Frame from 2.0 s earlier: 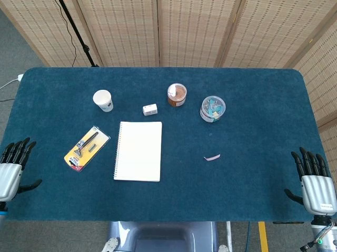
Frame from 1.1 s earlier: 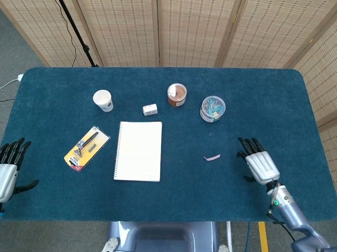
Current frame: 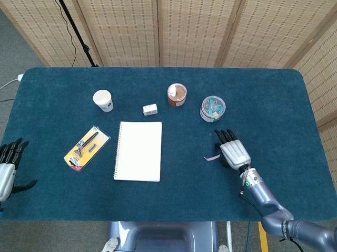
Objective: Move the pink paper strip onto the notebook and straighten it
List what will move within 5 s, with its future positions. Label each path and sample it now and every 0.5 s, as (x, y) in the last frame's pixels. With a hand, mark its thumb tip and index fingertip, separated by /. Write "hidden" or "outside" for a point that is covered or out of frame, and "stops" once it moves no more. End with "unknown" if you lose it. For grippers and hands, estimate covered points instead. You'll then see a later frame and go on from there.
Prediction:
pink paper strip: (212, 158) (212, 158) (212, 158) (211, 158) (204, 157) (178, 151) (156, 148) (143, 149) (140, 150) (141, 150) (143, 147)
left robot hand: (36, 181)/(28, 142) (36, 181)/(28, 142) (37, 181)/(28, 142) (36, 181)/(28, 142) (36, 182)/(28, 143) (35, 181)/(26, 142) (32, 182)/(22, 142) (30, 182)/(19, 141) (28, 182)/(17, 142) stops
right robot hand: (220, 159)/(216, 150) (219, 159)/(215, 153) (218, 159)/(215, 154) (217, 160)/(215, 155) (210, 158)/(207, 153) (186, 152)/(182, 147) (164, 149)/(160, 144) (150, 150)/(147, 145) (146, 151)/(143, 146) (146, 151)/(142, 146) (146, 152)/(135, 137)

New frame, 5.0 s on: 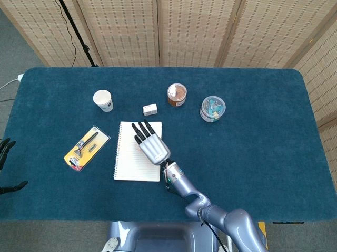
left robot hand: (27, 182)/(15, 141) (32, 182)/(22, 141) (38, 180)/(31, 140) (59, 169)/(60, 129) (89, 160)/(97, 123) (110, 162)/(121, 128) (118, 166)/(127, 132) (124, 166)/(130, 133) (131, 167)/(135, 140) (136, 171)/(140, 145) (139, 175)/(144, 149)
right robot hand: (146, 152)/(135, 137) (156, 145)/(144, 122) (205, 136)/(192, 107) (254, 159)/(252, 123) (279, 179)/(286, 141) (285, 181)/(297, 142) (283, 181)/(295, 142) (282, 181)/(293, 142) (281, 182)/(293, 143) stops

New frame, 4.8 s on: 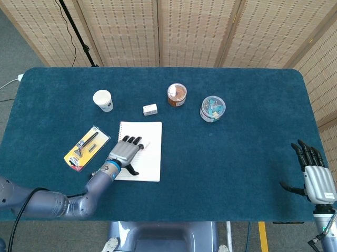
left robot hand: (138, 174)/(143, 148) (139, 177)/(145, 151) (138, 178)/(144, 152) (136, 179)/(142, 154) (135, 179)/(141, 154) (136, 180)/(142, 154) (136, 180)/(142, 154) (135, 180)/(141, 154) (134, 181)/(140, 155) (134, 182)/(140, 156) (135, 184)/(141, 158)

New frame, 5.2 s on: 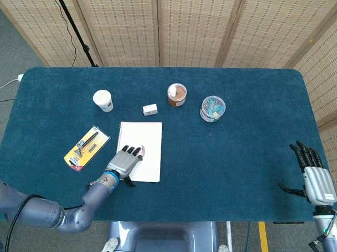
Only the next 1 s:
left robot hand: (135, 185)/(142, 159) (130, 178)/(136, 151) (102, 167)/(114, 130)

